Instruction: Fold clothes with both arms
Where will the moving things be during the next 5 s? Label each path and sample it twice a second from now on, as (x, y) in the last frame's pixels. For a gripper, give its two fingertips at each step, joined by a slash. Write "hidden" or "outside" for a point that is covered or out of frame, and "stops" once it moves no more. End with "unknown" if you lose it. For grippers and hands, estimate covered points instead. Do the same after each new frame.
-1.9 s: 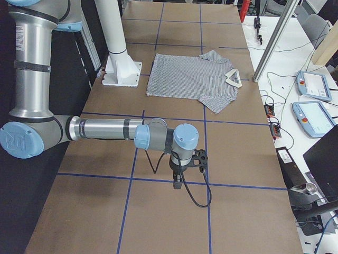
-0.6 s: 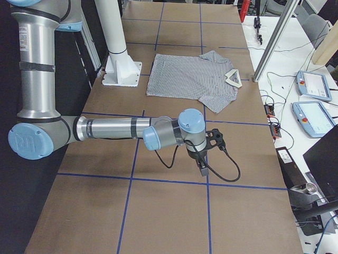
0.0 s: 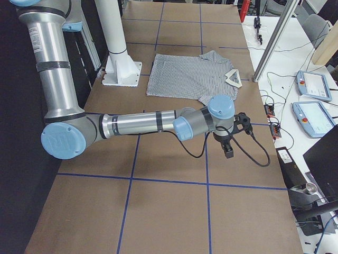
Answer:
robot's right gripper: (220, 138)/(227, 155) (229, 109)/(234, 124) (227, 96)/(228, 109) (224, 97)/(224, 106) (221, 103)/(221, 110) (219, 106)/(219, 114) (218, 108)/(218, 115) (218, 109)/(218, 114) (218, 108)/(218, 108) (219, 92)/(219, 92) (220, 79)/(220, 79)

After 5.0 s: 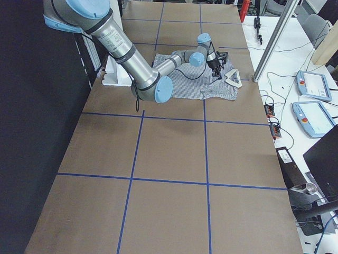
robot's left gripper: outside/(213, 1) outside/(213, 1) outside/(212, 4) (218, 17)/(215, 22) (216, 35)/(216, 39) (216, 44)/(216, 48) (215, 48)/(215, 52) (214, 50)/(214, 53) (213, 51)/(213, 54) (213, 53)/(213, 53) (215, 53)/(215, 54)
robot's right gripper: (220, 79)/(220, 79) (219, 76)/(218, 77) (224, 71)/(224, 79) (233, 80)/(236, 91) (233, 94)/(237, 107) (232, 96)/(236, 108) (232, 96)/(236, 109) stops

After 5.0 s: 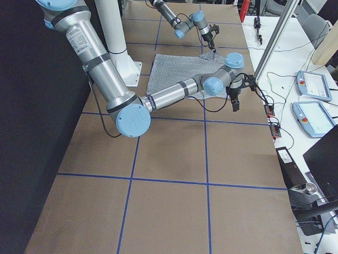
robot's left gripper: (215, 53)/(215, 54) (215, 59)/(215, 59) (215, 60)/(215, 62) (210, 54)/(209, 59) (196, 48)/(193, 52) (175, 48)/(172, 52) (164, 53)/(163, 56) (161, 54)/(160, 57) (160, 54)/(159, 57) stops
robot's right gripper: (231, 99)/(235, 111) (231, 99)/(235, 111) (231, 98)/(234, 111) (223, 92)/(226, 104) (193, 79)/(192, 91) (163, 77)/(161, 86) (154, 79)/(151, 88) stops

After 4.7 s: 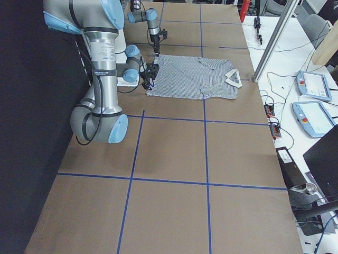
striped polo shirt: (192, 77) (192, 77) (192, 77) (192, 77) (192, 77) (191, 77) (185, 72) (188, 74) (191, 75) (193, 76) (194, 77)
robot's left gripper: (159, 55)/(158, 58) (158, 57)/(158, 57) (158, 57)/(157, 57) (157, 57)/(157, 57) (157, 57)/(157, 57) (156, 56)/(156, 56) (151, 39)/(151, 39) (157, 29)/(157, 30) (179, 34)/(179, 34) (196, 41)/(196, 41) (205, 49)/(205, 50)
robot's right gripper: (154, 81)/(151, 90) (154, 81)/(151, 90) (153, 85)/(151, 93) (151, 91)/(148, 98) (150, 93)/(149, 95) (151, 90)/(151, 91) (144, 71)/(144, 71) (146, 65)/(146, 65) (178, 68)/(178, 68) (201, 76)/(201, 76) (212, 88)/(212, 88)

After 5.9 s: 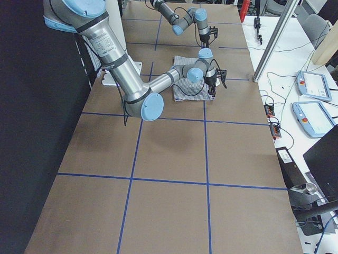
striped polo shirt: (194, 79) (194, 79) (194, 79) (194, 79) (194, 79) (194, 79) (194, 79) (194, 79) (195, 76) (197, 73) (205, 65)
robot's left gripper: (208, 54)/(207, 55) (207, 48)/(205, 54) (197, 46)/(195, 51) (186, 54)/(185, 57) (182, 57)/(182, 60) (180, 58)/(180, 60) (179, 59)/(178, 61) (178, 60)/(178, 60) (180, 57)/(180, 57) (197, 51)/(197, 51) (218, 47)/(218, 47)
robot's right gripper: (214, 95)/(214, 97) (217, 91)/(216, 100) (219, 94)/(220, 105) stops

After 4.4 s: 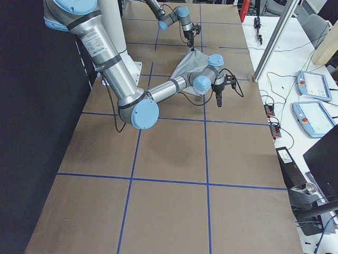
striped polo shirt: (195, 74) (204, 66) (206, 65) (207, 65) (208, 65) (208, 65) (208, 65) (208, 65) (208, 65) (205, 69) (203, 74)
robot's left gripper: (194, 51)/(194, 51) (215, 47)/(215, 48) (226, 48)/(226, 48) (227, 42)/(226, 48) (226, 39)/(224, 46) stops
robot's right gripper: (219, 96)/(220, 107) (219, 96)/(220, 107) (222, 94)/(223, 105) (220, 89)/(221, 99) (222, 77)/(220, 86) (218, 74)/(215, 81) (215, 76)/(211, 82) (213, 77)/(210, 82) (211, 80)/(211, 80) (208, 83)/(207, 83) (194, 90)/(194, 90)

